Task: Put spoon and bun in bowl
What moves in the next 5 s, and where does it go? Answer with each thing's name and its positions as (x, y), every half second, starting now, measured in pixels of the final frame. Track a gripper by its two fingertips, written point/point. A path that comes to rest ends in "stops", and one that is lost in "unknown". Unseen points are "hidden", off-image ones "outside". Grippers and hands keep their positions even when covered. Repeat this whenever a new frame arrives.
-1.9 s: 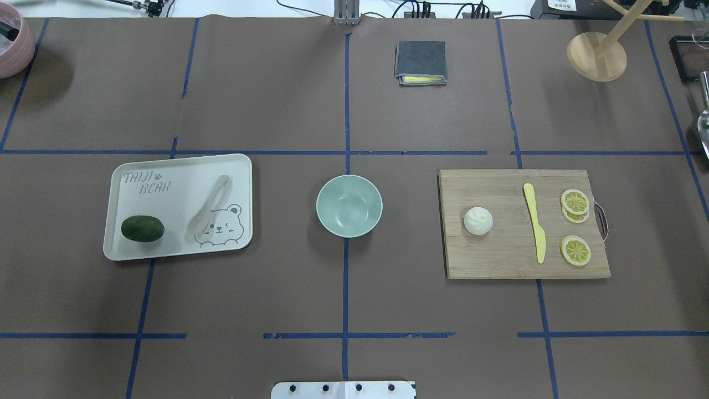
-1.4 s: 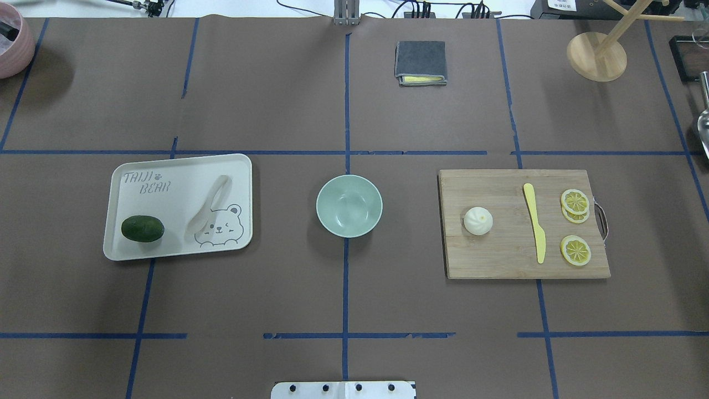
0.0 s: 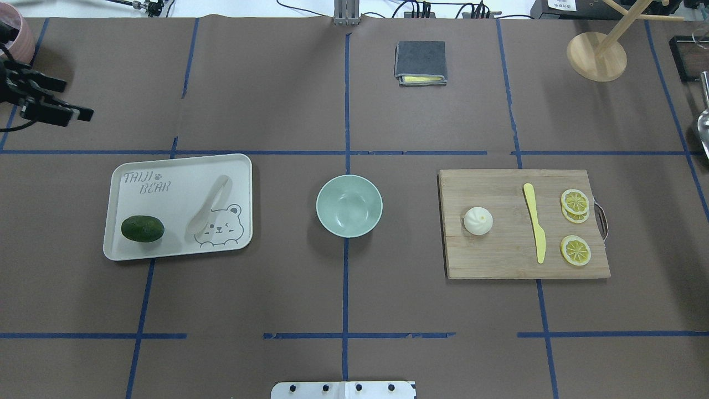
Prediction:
white soup spoon: (207, 207) (207, 207) (207, 207) (207, 207) (208, 206) (219, 196) (239, 185) (296, 182) (331, 197) (335, 198) (339, 198)
robot's left gripper: (64, 88)/(89, 115) (131, 131)/(160, 152) (178, 163)/(210, 180) (193, 183)/(220, 197) (203, 191)/(220, 199) (214, 190)/(220, 193) (239, 164)/(246, 163) (288, 172)/(294, 169) (324, 189)/(330, 185) (321, 193)/(338, 184) (280, 189)/(324, 181)

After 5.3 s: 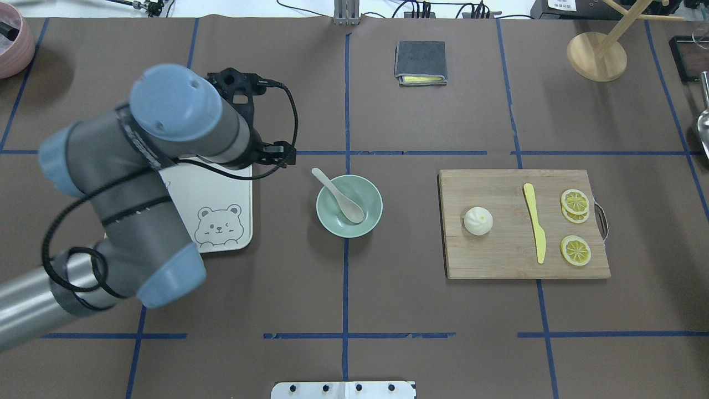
white steamed bun: (477, 221) (477, 221) (477, 221) (477, 221) (477, 221) (477, 221) (477, 221) (477, 221) (459, 214) (432, 205) (378, 194)
robot's left gripper: (231, 158)/(277, 160) (65, 94)/(109, 110) outside outside outside outside stops
robot's right gripper: outside (668, 132)/(704, 131) (599, 159)/(638, 154) (537, 193)/(580, 189) (479, 208)/(521, 203) (460, 214)/(500, 208) (464, 217)/(502, 212) (472, 216)/(488, 214) (475, 214)/(478, 213) (434, 197)/(437, 197) (379, 188)/(381, 188)

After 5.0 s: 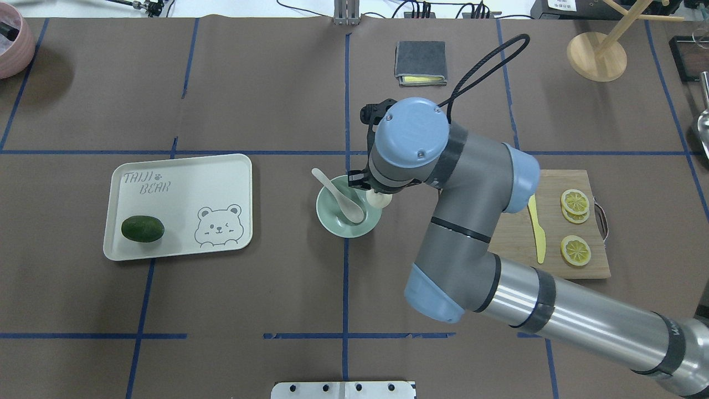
white steamed bun: (379, 194) (364, 200) (356, 205) stops
robot's right gripper: (380, 188)/(383, 187) (357, 195)/(359, 195) (354, 200)/(358, 199) (337, 198)/(370, 198) (366, 158)/(409, 159) (496, 122)/(540, 114) (697, 135)/outside outside outside stops

